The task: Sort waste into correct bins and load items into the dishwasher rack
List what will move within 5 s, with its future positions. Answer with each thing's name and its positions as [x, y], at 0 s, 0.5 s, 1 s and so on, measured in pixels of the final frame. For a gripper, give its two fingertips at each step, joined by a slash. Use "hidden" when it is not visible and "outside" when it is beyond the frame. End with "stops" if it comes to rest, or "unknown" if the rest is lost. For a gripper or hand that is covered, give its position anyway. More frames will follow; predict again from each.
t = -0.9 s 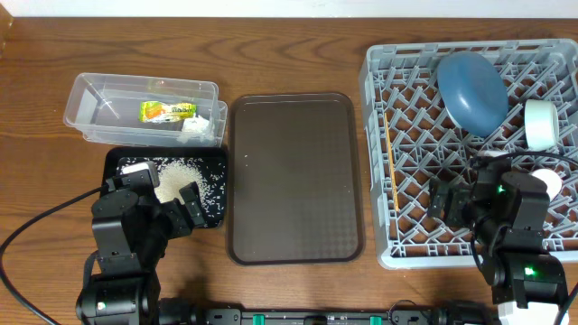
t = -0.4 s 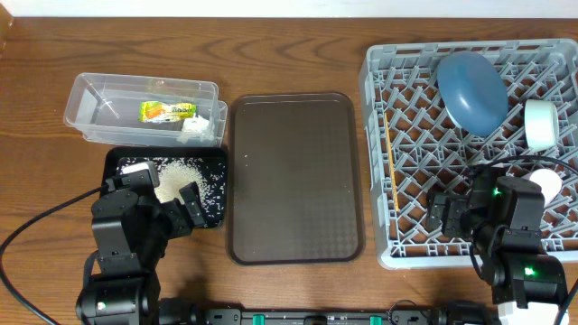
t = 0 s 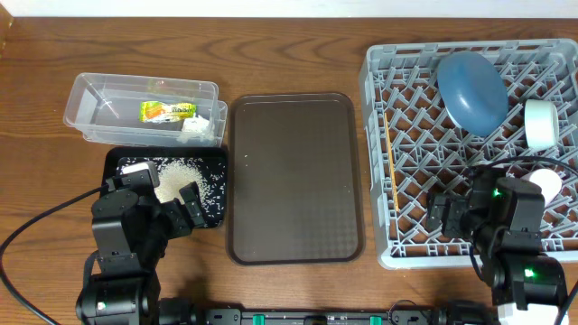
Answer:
robot's right gripper: [428, 195]/[476, 198] [424, 199]/[474, 197] [412, 184]/[462, 177] [413, 187]/[463, 182] stops

